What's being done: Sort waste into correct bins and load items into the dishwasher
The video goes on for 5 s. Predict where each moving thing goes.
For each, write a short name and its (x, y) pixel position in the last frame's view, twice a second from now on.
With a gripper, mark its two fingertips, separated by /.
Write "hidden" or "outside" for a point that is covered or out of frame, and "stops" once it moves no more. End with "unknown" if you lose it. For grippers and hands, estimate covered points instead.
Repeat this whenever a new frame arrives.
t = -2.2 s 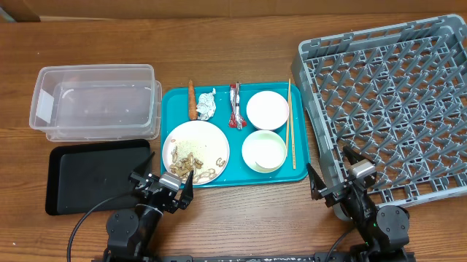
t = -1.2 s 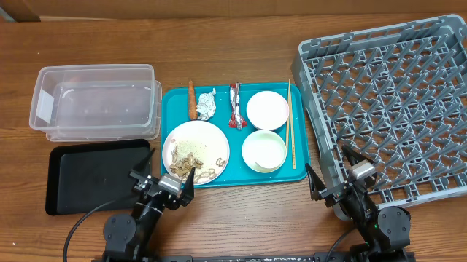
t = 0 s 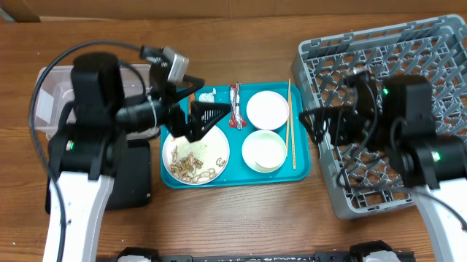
white cup: (267, 152) (267, 152) (267, 152) (260, 137) (242, 100) (241, 87) (249, 90) (313, 89) (366, 117) (373, 140) (371, 146)
robot's left gripper: (203, 84)/(228, 107) (230, 127)/(262, 143) (241, 141)/(261, 149) (254, 143)/(254, 144) (223, 96)/(223, 96) (225, 87)/(225, 87) (233, 90)/(233, 90) (218, 93)/(227, 84) (202, 96)/(219, 88) (200, 98)/(219, 91) (220, 113)/(248, 120)
robot's right gripper: (301, 122)/(336, 114) (322, 101)/(356, 111) (326, 103)/(360, 116) (323, 107)/(356, 120) (309, 107)/(338, 113) (264, 110)/(277, 92) (250, 116)/(259, 97) (280, 113)/(299, 105) (372, 124)/(395, 140) (355, 133)/(384, 153) (353, 102)/(385, 119)

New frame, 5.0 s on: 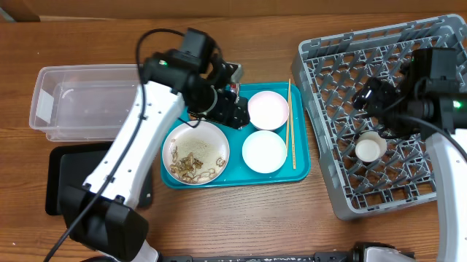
white bowl: (264, 151) (264, 151) (264, 151) (264, 151) (270, 137) (326, 94) (374, 73) (394, 75) (379, 80) (359, 91) (345, 101)
robot's left gripper: (220, 113)/(248, 120) (229, 137)/(250, 143) (171, 112)/(199, 110) (110, 126)/(156, 114) (112, 122)/(157, 110) (119, 119)/(163, 108) (126, 118)/(168, 108) (130, 119)/(170, 109) stops
robot's right gripper: (353, 102)/(385, 119) (341, 106)/(373, 118) (282, 145)/(306, 145) (280, 155)/(294, 155) (294, 152)/(294, 152) (350, 122)/(350, 122) (410, 84)/(410, 84) (405, 92)/(405, 92) (386, 90)/(386, 90) (349, 95)/(375, 93) (282, 101)/(309, 101)

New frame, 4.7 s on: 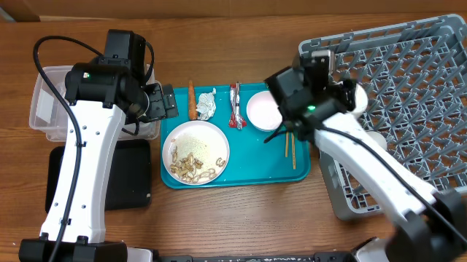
pink bowl: (268, 111) (268, 111) (266, 108) (266, 108) (260, 116) (293, 80) (410, 57) (429, 71) (407, 70) (386, 70) (378, 70)
robot's right gripper: (326, 87)/(357, 85) (264, 115)/(286, 119) (273, 123)/(284, 130) (274, 124)/(282, 129) (281, 129)/(281, 129) (334, 85)/(334, 85) (439, 81)/(439, 81) (441, 81)/(441, 81) (424, 82)/(424, 82) (374, 80)/(398, 77) (285, 96)/(312, 93)

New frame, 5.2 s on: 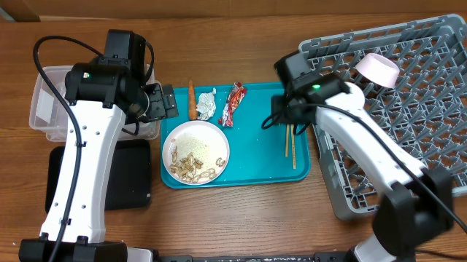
wooden chopstick: (288, 118) (288, 118) (303, 90) (318, 60) hidden hidden hidden hidden hidden hidden hidden
wooden chopstick: (292, 130) (292, 130) (292, 130) (292, 130) (292, 130) (292, 130) (290, 131) (272, 130) (251, 127) (239, 126) (239, 126)
robot's right gripper: (278, 117)/(296, 116) (278, 139)/(293, 139) (288, 145)/(289, 145) (324, 93)/(324, 93) (326, 98)/(339, 93) (278, 120)/(294, 116) (291, 142)/(294, 142) (287, 124)/(287, 124) (303, 98)/(308, 97) (244, 123)/(255, 125) (241, 126)/(251, 129)

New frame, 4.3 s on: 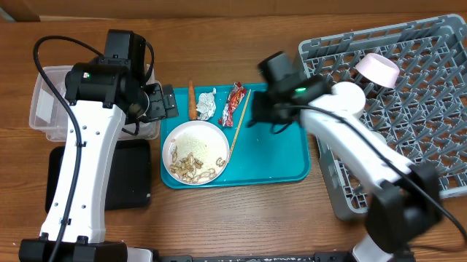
wooden chopstick: (239, 126) (239, 126) (239, 126) (252, 127) (275, 118) (309, 70) hidden hidden hidden hidden hidden
robot's right gripper: (254, 114)/(265, 115) (242, 126)/(252, 129) (239, 129)/(248, 131) (246, 135)/(246, 135) (272, 126)/(272, 126) (314, 85)/(314, 85) (324, 93)/(330, 90) (280, 106)/(309, 94) (303, 133)/(347, 109) (335, 139)/(385, 120) (331, 149)/(373, 138)

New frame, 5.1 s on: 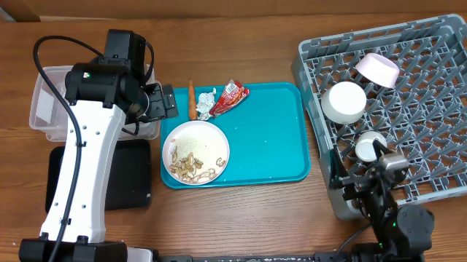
red and silver wrapper: (229, 98) (229, 98) (229, 98) hidden hidden hidden (161, 109) (124, 114) stops
crumpled white paper: (207, 105) (207, 105) (207, 105) hidden hidden hidden (207, 105) (207, 105) (207, 108) (194, 103) hidden
robot's left gripper: (129, 119)/(170, 109) (129, 119)/(170, 109) (130, 118)/(170, 108) (194, 92)/(224, 90) (226, 103)/(243, 109) (232, 99)/(232, 99) (132, 89)/(133, 88) (143, 85)/(166, 77) (195, 104)/(213, 107) (204, 101)/(204, 101) (123, 92)/(124, 91)
robot's right gripper: (331, 152)/(372, 142) (321, 155)/(359, 143) stops

